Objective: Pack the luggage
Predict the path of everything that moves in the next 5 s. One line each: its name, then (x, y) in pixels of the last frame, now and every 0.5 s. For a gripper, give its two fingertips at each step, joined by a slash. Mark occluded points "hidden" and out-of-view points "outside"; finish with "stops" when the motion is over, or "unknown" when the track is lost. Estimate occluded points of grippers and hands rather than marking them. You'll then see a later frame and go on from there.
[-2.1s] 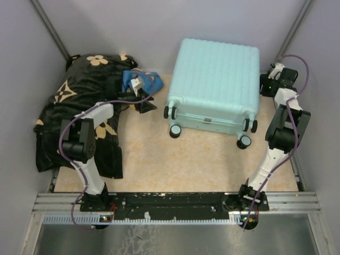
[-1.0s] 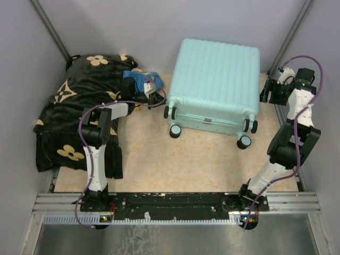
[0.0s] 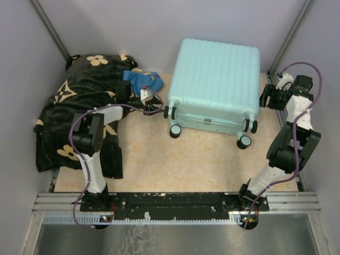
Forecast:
light blue hard-shell suitcase: (214, 88) (214, 88) (214, 88) (214, 88) (214, 88) (214, 88) (211, 90) (208, 91) (204, 92) stops
robot's left gripper: (163, 104)/(164, 110) (167, 106)/(167, 112) (167, 108)/(166, 114) (167, 108)/(167, 115) (166, 109)/(166, 111) (166, 110)/(166, 110) (164, 115)/(164, 115) (163, 119)/(163, 119) (163, 125)/(163, 125) (164, 117)/(164, 117) (165, 122)/(165, 122)
robot's right gripper: (255, 104)/(266, 106) (255, 104)/(266, 106) (255, 104)/(266, 106) (255, 104)/(266, 106) (254, 104)/(265, 106) (254, 104)/(265, 106) (251, 106)/(259, 107) (246, 104)/(252, 105) (243, 103)/(249, 104) (244, 107)/(250, 109) (243, 106)/(245, 107)

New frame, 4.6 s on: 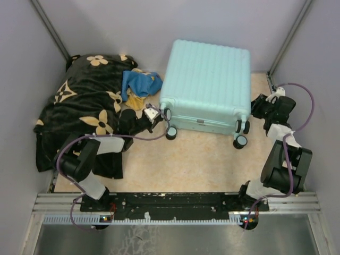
light blue hard-shell suitcase: (207, 89) (205, 90) (204, 90) (200, 89) (195, 88) (190, 87) (192, 87) stops
robot's left gripper: (164, 118)/(164, 118) (166, 121)/(166, 121) (168, 124)/(168, 124) (184, 119)/(184, 119) (206, 129)/(206, 129) (218, 129)/(218, 129) (231, 127)/(232, 130) (219, 133)/(219, 143) (206, 126)/(208, 136) (203, 124)/(205, 133) (194, 118)/(198, 127)
robot's right gripper: (243, 107)/(247, 108) (243, 106)/(245, 107) (242, 107)/(243, 108) (239, 105)/(240, 106) (228, 106)/(229, 106) (232, 106)/(235, 107) (242, 127)/(249, 128) (234, 134)/(242, 132) (228, 128)/(234, 125) (225, 125)/(229, 123) (229, 124)/(229, 123)

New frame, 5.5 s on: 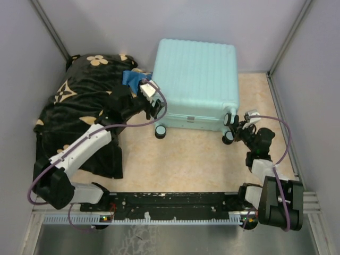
robot's left gripper: (155, 90)/(166, 102) (147, 99)/(158, 111) (149, 105)/(161, 117) (150, 108)/(159, 118) (148, 107)/(158, 117) (144, 105)/(153, 114) (139, 102)/(149, 111) stops
robot's right gripper: (231, 124)/(231, 124) (231, 124)/(231, 124) (231, 124)/(231, 123) (231, 123)/(231, 123) (239, 121)/(239, 121) (248, 112)/(248, 112) (233, 121)/(238, 116) (225, 126)/(228, 120) (226, 124)/(227, 124) (232, 111)/(233, 111) (229, 99)/(229, 99)

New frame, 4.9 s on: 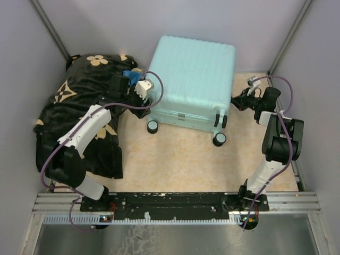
light blue hard-shell suitcase: (190, 86) (190, 86) (179, 90) (184, 92) (186, 94) (182, 92) stops
robot's left gripper: (140, 102)/(149, 111) (143, 91)/(153, 100) (140, 60)/(148, 64) (154, 63)/(159, 67) (145, 54)/(156, 63) (141, 102)/(150, 114) (149, 125)/(155, 139) (155, 125)/(161, 136) (153, 125)/(158, 137) (147, 138)/(147, 138) (142, 137)/(142, 137)
robot's right gripper: (229, 99)/(230, 99) (228, 101)/(228, 101) (216, 109)/(216, 109) (212, 123)/(212, 123) (211, 124)/(211, 124) (200, 126)/(200, 126) (195, 126)/(195, 126) (197, 126)/(197, 126) (211, 122)/(211, 122) (230, 112)/(230, 112) (238, 100)/(238, 100)

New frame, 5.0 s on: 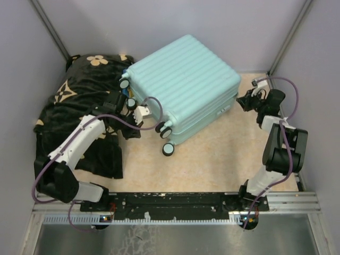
light blue hard-shell suitcase: (182, 89) (184, 90) (184, 90) (183, 91) (182, 95) (182, 95) (180, 94) (180, 94) (185, 97) (192, 93) (192, 94)
robot's left gripper: (140, 136)/(140, 136) (152, 125)/(157, 140) (167, 131)/(174, 141) (169, 132)/(175, 139) (152, 133)/(155, 142) (152, 134)/(153, 142) (148, 131)/(150, 139) (128, 87)/(137, 93) (144, 87)/(150, 88) (158, 63)/(165, 69) (131, 77)/(144, 80)
robot's right gripper: (239, 98)/(239, 98) (238, 98)/(238, 98) (239, 97)/(239, 97) (239, 97)/(239, 97) (242, 111)/(242, 111) (241, 99)/(241, 99) (229, 91)/(229, 91) (228, 96)/(228, 96) (230, 106)/(230, 106) (232, 120)/(232, 120) (228, 123)/(228, 123)

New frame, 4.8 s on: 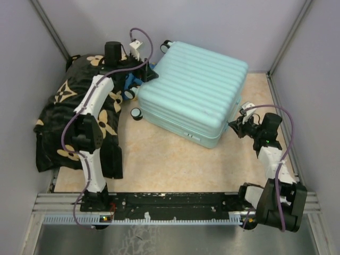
robot's left gripper: (148, 67)/(157, 75) (122, 86)/(137, 83) (133, 90)/(142, 80) (134, 89)/(140, 81) (131, 87)/(139, 82) (131, 84)/(139, 81) (139, 91)/(139, 91) (118, 69)/(131, 72) (125, 69)/(136, 77) (125, 91)/(131, 99) (131, 108)/(134, 111)
robot's right gripper: (229, 123)/(229, 123) (228, 123)/(228, 123) (228, 123)/(228, 123) (228, 123)/(228, 123) (233, 115)/(233, 115) (243, 100)/(243, 100) (235, 109)/(235, 109) (233, 110)/(233, 110) (240, 94)/(246, 92) (254, 64)/(265, 63) (240, 72)/(249, 71)

